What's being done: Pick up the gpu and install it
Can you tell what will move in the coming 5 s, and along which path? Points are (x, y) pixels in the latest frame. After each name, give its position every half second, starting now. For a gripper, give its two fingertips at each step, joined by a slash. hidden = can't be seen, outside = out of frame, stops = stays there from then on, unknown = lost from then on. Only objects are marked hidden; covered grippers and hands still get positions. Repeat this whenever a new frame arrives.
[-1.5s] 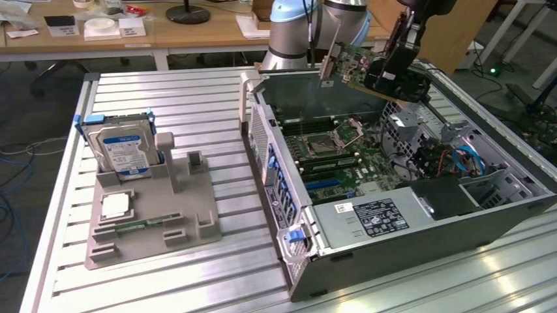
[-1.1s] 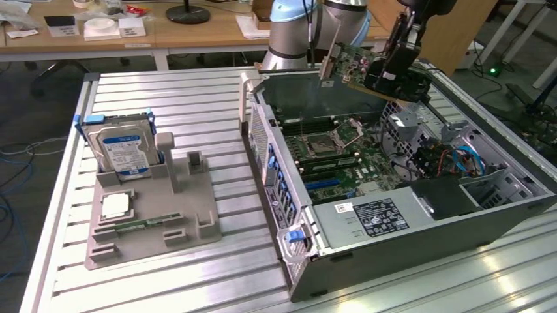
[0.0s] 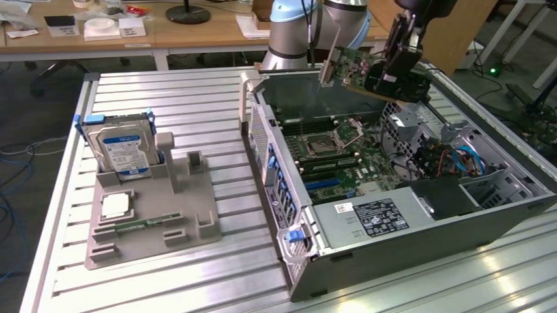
green graphics card with black fan: (378, 75) (378, 76) (378, 78) (378, 80) (378, 83) (378, 86) (378, 88) (377, 92) (376, 96) (375, 100) (374, 102)
gripper: (381, 87)/(381, 93) (380, 88)/(381, 94) (380, 89)/(382, 95) (381, 91)/(383, 98) (380, 93)/(382, 100) (379, 95)/(383, 102) (380, 96)/(383, 103) (378, 99)/(383, 106) (376, 103)/(381, 109) (375, 107)/(380, 114) (374, 108)/(379, 114)

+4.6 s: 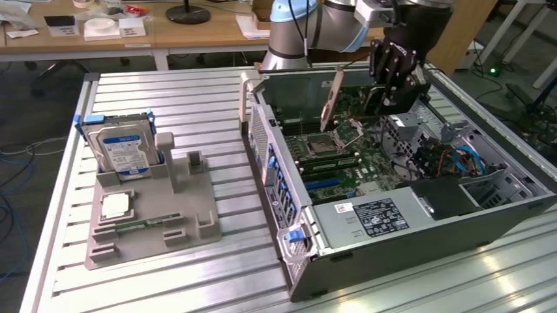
green graphics card with black fan: (374, 101) (374, 102) (373, 104) (373, 105) (370, 108) (366, 112) (363, 116) (358, 120) (355, 123) (352, 125) (350, 129)
gripper: (374, 107)/(379, 114) (374, 108)/(379, 114) (374, 108)/(379, 115) (373, 110)/(378, 117) (371, 113)/(375, 120) (366, 117)/(371, 124) (365, 121)/(369, 128) (358, 125)/(363, 132) (357, 129)/(361, 136) (355, 132)/(360, 139) (352, 134)/(356, 142)

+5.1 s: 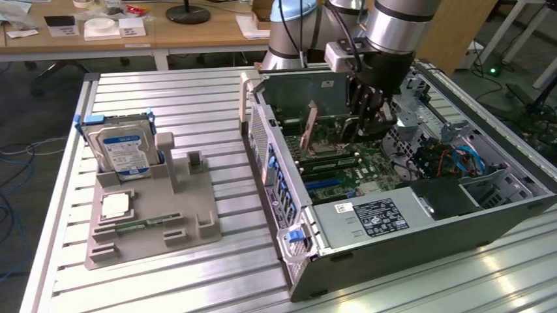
green graphics card with black fan: (350, 130) (348, 134) (345, 138) (344, 141) (343, 143) (341, 146) (339, 149) (337, 152) (335, 155) (334, 157) (333, 160)
gripper: (351, 135)/(355, 142) (351, 139)/(355, 146) (347, 143)/(351, 150) (346, 147)/(349, 154) (346, 150)/(350, 157) (344, 151)/(348, 158) (342, 154)/(346, 161) (340, 156)/(344, 164) (340, 159)/(344, 166) (338, 162)/(342, 169) (335, 165)/(338, 172)

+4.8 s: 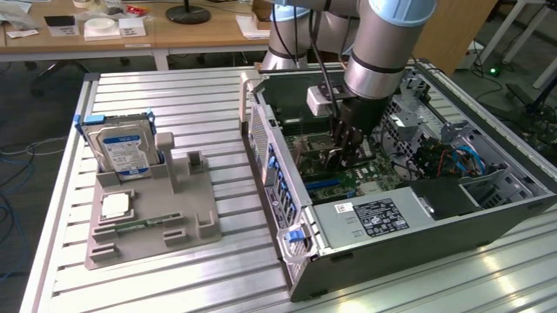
green graphics card with black fan: (333, 159) (331, 162) (330, 164) (330, 166) (329, 167) (327, 169) stops
gripper: (336, 164)/(340, 171) (334, 167)/(337, 174) (332, 169)/(336, 177) (331, 171)/(335, 178) (330, 172)/(334, 180) (329, 174)/(332, 181) stops

